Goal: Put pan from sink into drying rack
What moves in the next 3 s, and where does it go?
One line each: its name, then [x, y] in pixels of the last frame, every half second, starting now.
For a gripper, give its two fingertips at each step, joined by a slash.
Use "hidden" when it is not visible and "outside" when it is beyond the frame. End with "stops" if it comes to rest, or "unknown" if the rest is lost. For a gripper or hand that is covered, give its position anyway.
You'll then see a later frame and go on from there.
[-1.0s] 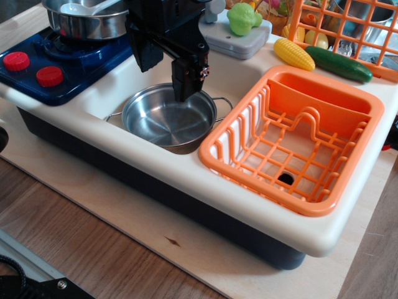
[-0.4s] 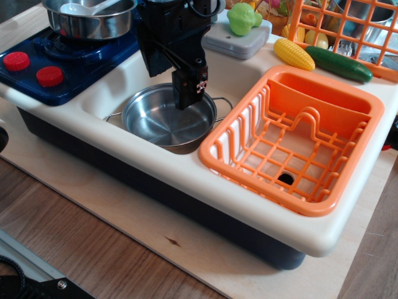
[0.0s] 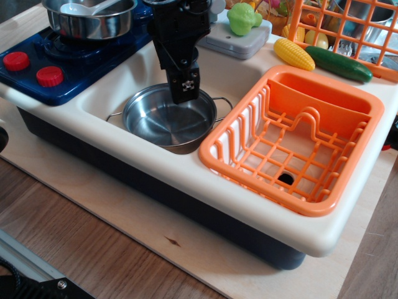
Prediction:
steel pan with two handles: [169, 119] [169, 119] [169, 119] [174, 106] [178, 92] [218, 77] [276, 81]
black robot gripper: [185, 102]/[172, 71] [184, 103]/[181, 72] [188, 119]/[186, 88] [183, 96]/[181, 78] [177, 73]/[176, 69] [208, 59]/[205, 55] [254, 63]/[249, 60]

